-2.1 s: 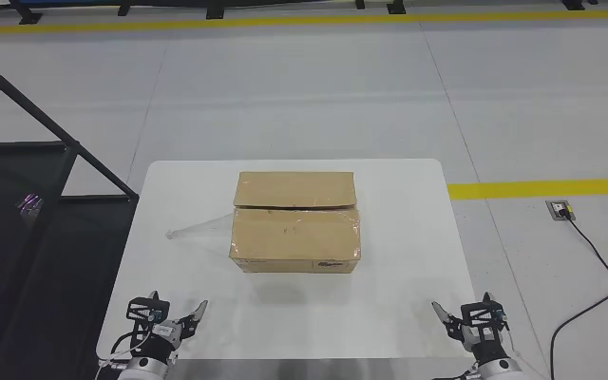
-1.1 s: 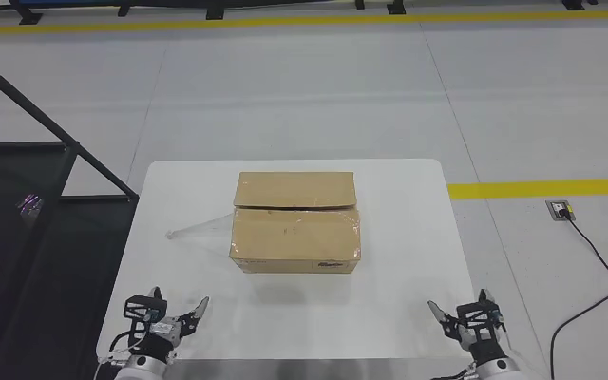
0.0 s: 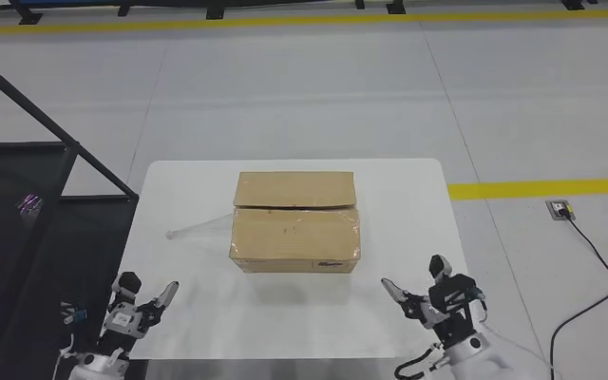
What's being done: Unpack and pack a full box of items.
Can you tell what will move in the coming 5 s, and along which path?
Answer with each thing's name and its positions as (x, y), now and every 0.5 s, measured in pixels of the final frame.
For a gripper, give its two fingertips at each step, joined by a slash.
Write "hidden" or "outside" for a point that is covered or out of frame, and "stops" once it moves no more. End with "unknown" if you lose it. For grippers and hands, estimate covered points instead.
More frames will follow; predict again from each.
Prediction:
robot's left gripper: (125, 275)/(178, 285) (142, 242)/(185, 253) (151, 241)/(191, 257) (160, 237)/(196, 250) (161, 237)/(197, 250) (163, 236)/(198, 249) (181, 242)/(217, 260) (199, 261)/(237, 295) (200, 263)/(239, 295) (205, 264)/(244, 300) (206, 268)/(245, 304)
robot's right gripper: (379, 284)/(436, 258) (360, 247)/(375, 229) (365, 243)/(372, 224) (373, 218)/(370, 210) (361, 220)/(360, 213) (388, 226)/(358, 221) (360, 286)/(352, 274) (360, 278)/(341, 262) (372, 236)/(343, 235) (337, 205)/(326, 229) (339, 170)/(332, 199)

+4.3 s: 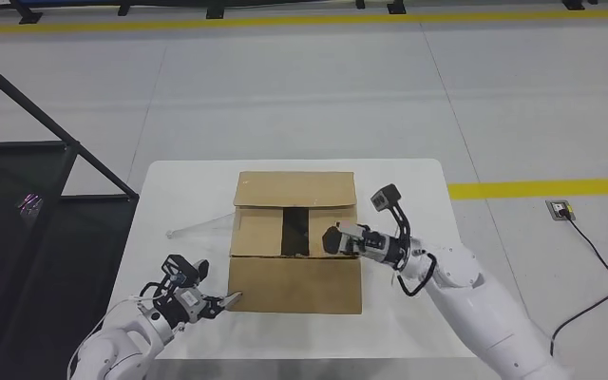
robot's left gripper: (203, 261)/(243, 297) (207, 267)/(246, 303) (209, 272)/(247, 309) (211, 274)/(248, 311) (213, 274)/(250, 311) (207, 281)/(246, 316) (206, 284)/(246, 318) (205, 282)/(246, 316) (207, 282)/(247, 320) (191, 286)/(230, 329) (190, 304)/(209, 349)
robot's right gripper: (341, 224)/(325, 237) (337, 187)/(329, 216) (350, 138)/(342, 169) (339, 129)/(336, 160) (334, 120)/(332, 153) (330, 115)/(344, 151) (329, 112)/(340, 148) (325, 100)/(328, 136) (332, 113)/(339, 152) (305, 111)/(309, 145) (291, 132)/(297, 156)

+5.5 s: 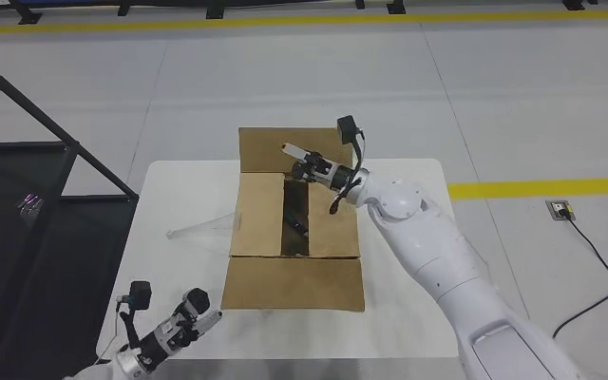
brown cardboard box: (295, 223) (295, 223) (295, 223) (292, 229) (290, 234) stops
robot's left gripper: (202, 292)/(219, 317) (230, 314)/(225, 311) (239, 302)/(237, 297) (240, 311)/(240, 310) (233, 322)/(233, 322) (231, 321)/(226, 320) (197, 306)/(180, 309) (195, 303)/(185, 310) (188, 290)/(199, 298) (190, 262)/(228, 268) (162, 255)/(199, 253)
robot's right gripper: (285, 146)/(295, 166) (300, 152)/(305, 172) (300, 153)/(306, 174) (296, 153)/(304, 174) (274, 174)/(293, 192) (264, 195)/(288, 209) (256, 209)/(283, 223) (248, 207)/(268, 225) (229, 201)/(247, 213) (204, 202)/(228, 210) (198, 207)/(220, 204)

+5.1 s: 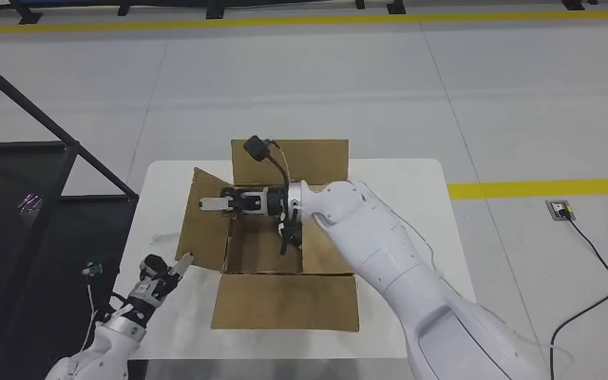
robot's left gripper: (156, 259)/(192, 255) (154, 266)/(184, 257) (151, 265)/(183, 252) (154, 270)/(189, 254) (145, 248)/(164, 249) (235, 261)/(240, 284) (240, 262)/(249, 268) (208, 256)/(219, 249) (189, 267)/(195, 248) (184, 266)/(193, 244) (187, 266)/(198, 241)
robot's right gripper: (201, 204)/(222, 199) (232, 197)/(239, 181) (246, 207)/(251, 189) (249, 213)/(254, 195) (250, 219)/(265, 196) (310, 240)/(319, 203) (321, 239)/(325, 201) (338, 236)/(334, 199) (315, 235)/(316, 199) stops

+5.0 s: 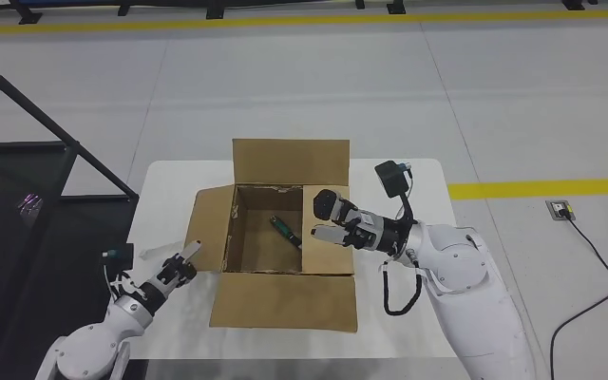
robot's left gripper: (187, 266)/(198, 241) (185, 261)/(192, 236) (221, 268)/(223, 256) (247, 267)/(254, 251) (255, 267)/(267, 249) (289, 247)/(315, 224) (302, 246)/(330, 223) (310, 240)/(335, 217) (335, 226)/(359, 202) (364, 222)/(391, 199) (376, 228)/(412, 206)
robot's right gripper: (315, 235)/(316, 199) (315, 235)/(316, 199) (327, 239)/(327, 197) (343, 255)/(340, 205) (336, 257)/(338, 206) (396, 257)/(391, 206) (410, 254)/(402, 203) (411, 255)/(402, 202) (429, 257)/(419, 202) (470, 257)/(456, 201) (517, 254)/(503, 202)

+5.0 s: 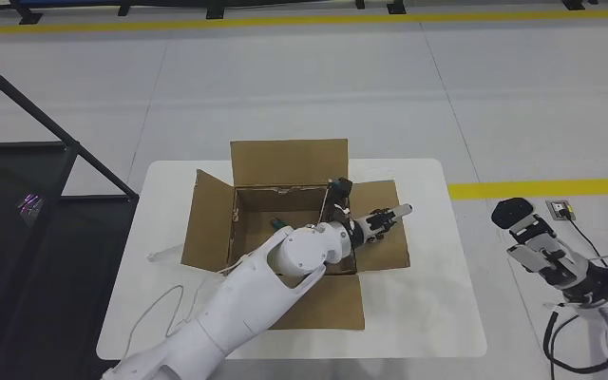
robot's left gripper: (376, 228)/(412, 206) (369, 238)/(412, 221) (363, 243)/(404, 225) (364, 227)/(401, 203) (290, 200)/(300, 170) (234, 201)/(209, 175) (214, 199)/(180, 170) (128, 220)/(57, 200) (126, 227)/(51, 208) (140, 231)/(76, 210) (141, 233)/(72, 216)
robot's right gripper: (517, 254)/(503, 202) (514, 249)/(499, 197) (505, 243)/(491, 191) (504, 237)/(489, 189) (430, 238)/(445, 187) (376, 255)/(394, 196) (353, 278)/(373, 207) (301, 268)/(320, 207) (287, 260)/(310, 205) (280, 257)/(304, 207) (282, 252)/(313, 213)

